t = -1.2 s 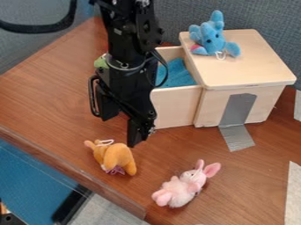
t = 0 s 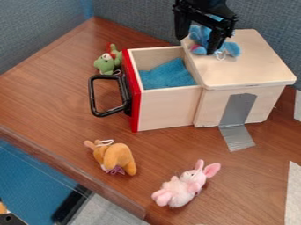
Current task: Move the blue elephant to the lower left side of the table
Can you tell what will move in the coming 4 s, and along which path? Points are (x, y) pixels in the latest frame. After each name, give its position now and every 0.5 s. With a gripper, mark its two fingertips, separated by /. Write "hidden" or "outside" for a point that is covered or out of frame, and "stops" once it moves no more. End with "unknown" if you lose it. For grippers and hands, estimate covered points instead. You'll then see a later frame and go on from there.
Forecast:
blue plush elephant: (213, 38) (213, 36) (214, 34) (208, 32) (175, 30) (141, 27) (106, 36) (69, 62) (31, 88)
black robot gripper: (180, 40)/(210, 54) (183, 44)/(205, 54) (186, 48)/(200, 54) (183, 51)/(190, 53) (150, 48)/(157, 51) (118, 46)/(125, 48) (83, 55)/(91, 57) (44, 81)/(53, 83) (6, 106)/(15, 109)

